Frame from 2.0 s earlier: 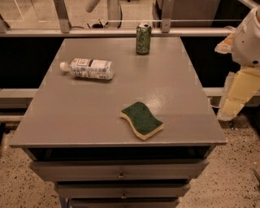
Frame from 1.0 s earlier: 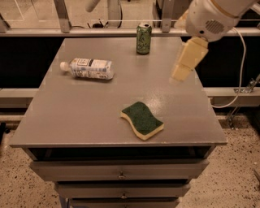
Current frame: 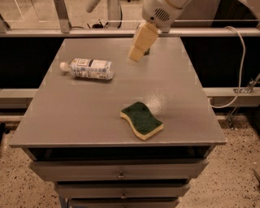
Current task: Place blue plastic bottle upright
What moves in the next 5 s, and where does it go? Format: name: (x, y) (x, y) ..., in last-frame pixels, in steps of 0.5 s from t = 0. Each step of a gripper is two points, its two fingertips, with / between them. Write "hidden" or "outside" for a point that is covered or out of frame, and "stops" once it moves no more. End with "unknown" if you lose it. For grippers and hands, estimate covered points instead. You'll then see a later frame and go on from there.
clear plastic bottle with white cap: (89, 69) (89, 69) (89, 69) (89, 69) (89, 69) (89, 69) (89, 69) (88, 66) (88, 63) (92, 57) (105, 47)
robot gripper with yellow fingers: (130, 62)/(142, 19) (100, 65)/(113, 25) (71, 72)/(85, 36) (69, 79)/(80, 45) (76, 83)/(83, 51) (81, 82)/(86, 54) (82, 81)/(86, 55) (84, 76)/(85, 59) (84, 71)/(86, 57) (88, 64)/(90, 51) (99, 54)/(103, 40)

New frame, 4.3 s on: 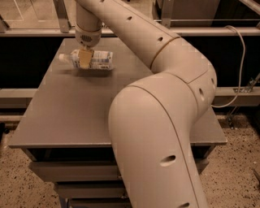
clear plastic bottle with white cap: (88, 60) (101, 50) (114, 41) (127, 34) (141, 30) (144, 36) (143, 43) (146, 47) (149, 53) (151, 56) (153, 57)
robot gripper with yellow fingers: (84, 68)/(86, 54) (95, 57)/(99, 44) (106, 47)/(112, 34) (118, 39)/(126, 25) (132, 36)/(140, 21) (136, 43)/(144, 29) (137, 52)/(145, 37) (139, 54)/(147, 40) (142, 59)/(150, 44) (145, 62)/(153, 48) (147, 67)/(159, 48)

